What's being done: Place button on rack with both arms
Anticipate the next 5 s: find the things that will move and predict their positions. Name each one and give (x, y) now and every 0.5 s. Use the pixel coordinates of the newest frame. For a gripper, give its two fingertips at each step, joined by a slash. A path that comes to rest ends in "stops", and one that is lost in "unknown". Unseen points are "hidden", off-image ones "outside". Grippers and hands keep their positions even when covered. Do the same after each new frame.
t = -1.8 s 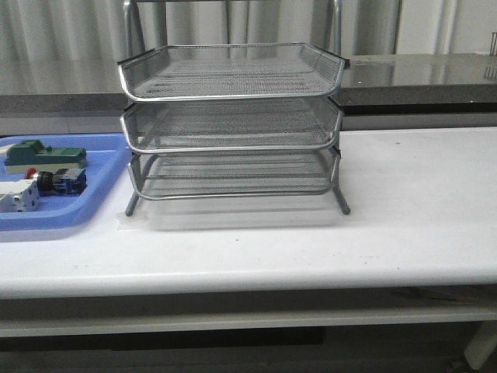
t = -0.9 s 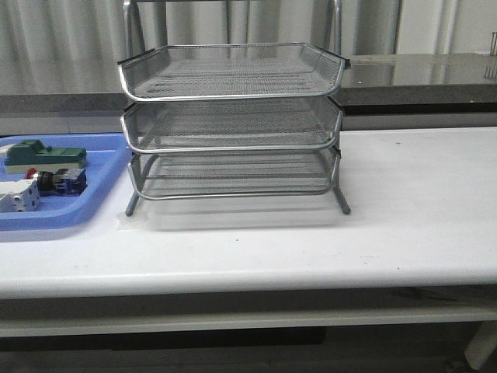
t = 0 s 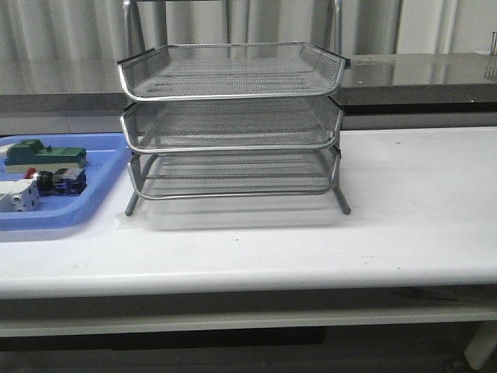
silver mesh tray: (231, 124) (231, 124) (231, 124) (231, 124) (231, 124) (231, 124) (231, 124) (231, 125) (230, 131) (231, 145) (231, 151)
robot's right gripper: outside outside (466, 112)/outside (390, 123)/(423, 148) (344, 127)/(372, 147) (326, 130)/(350, 150) (321, 140)/(338, 155) (321, 144)/(329, 151) (324, 151)/(332, 159) (356, 178)/(367, 186) (362, 181)/(390, 200)

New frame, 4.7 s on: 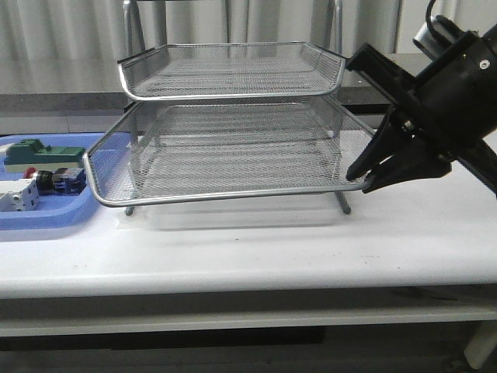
robot's right gripper: (364, 181)/(375, 190) (356, 163)/(404, 193) (414, 100)/(471, 122) outside outside outside stops

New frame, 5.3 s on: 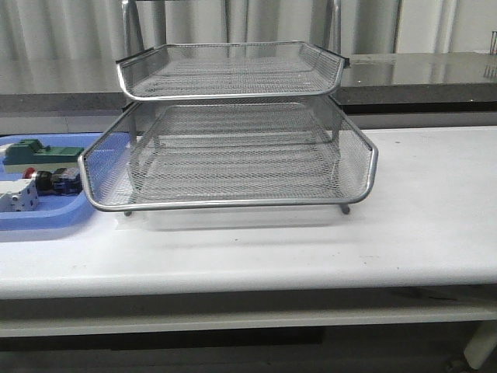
red push button switch: (56, 182) (56, 182) (56, 182) (56, 182) (55, 182) (53, 181) (53, 181) (53, 181) (52, 155) (48, 108) (37, 54)
robot's left gripper: outside outside outside/(19, 105) (27, 138)/(43, 162) (38, 155)/(51, 179) (43, 164)/(55, 190) (47, 178)/(58, 205) (53, 186)/(59, 201) (52, 168)/(59, 180) (47, 117)/(57, 127) (21, 57)/(34, 65)

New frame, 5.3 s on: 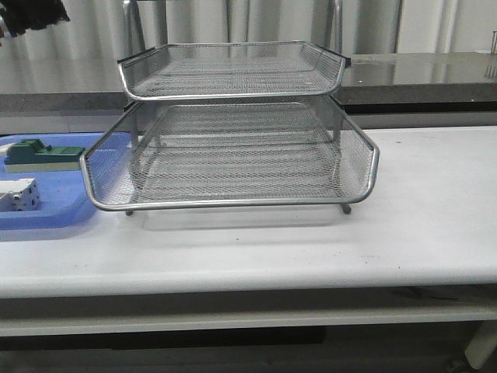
red push button switch: (28, 19) (150, 32) (196, 89) (224, 157) (231, 162) (236, 173) stops
robot's left gripper: (14, 24)/(28, 29) (138, 17)/(150, 21) (221, 143)/(231, 153) (218, 155)/(234, 173) (222, 141)/(242, 161) (225, 140)/(246, 159) (200, 50)/(227, 58) outside/(13, 18) outside outside outside

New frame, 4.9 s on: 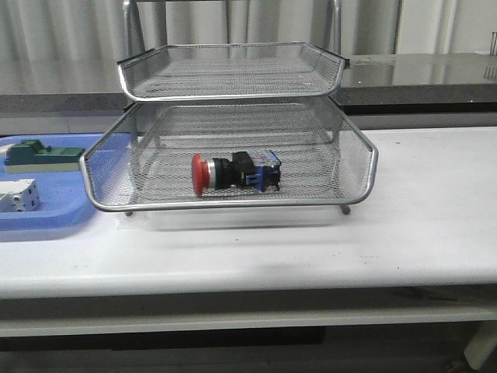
red push button switch: (236, 173) (236, 173) (236, 173) (236, 173) (236, 173) (236, 170) (236, 166) (235, 162) (236, 139) (236, 128) (235, 127)
silver mesh tray: (230, 153) (230, 153) (230, 153) (230, 153) (230, 153) (230, 151) (230, 148) (230, 145) (231, 131) (231, 124) (231, 124)
robot's right gripper: outside outside outside outside (489, 126)/(489, 126) (327, 228)/(327, 228) (253, 245)/(253, 245) (243, 215)/(243, 215) (268, 178)/(268, 178) (271, 162)/(271, 162) (289, 145)/(289, 145)

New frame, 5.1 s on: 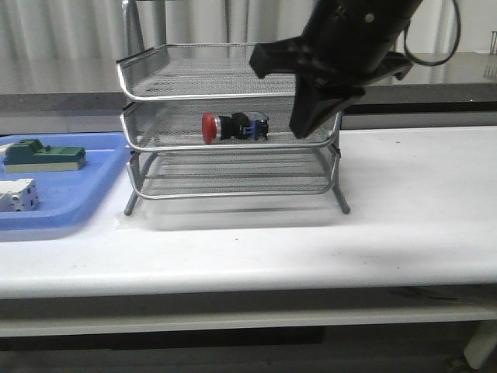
robot's right gripper: (299, 128)/(299, 128) (424, 83)/(424, 83) outside outside outside outside outside outside stops

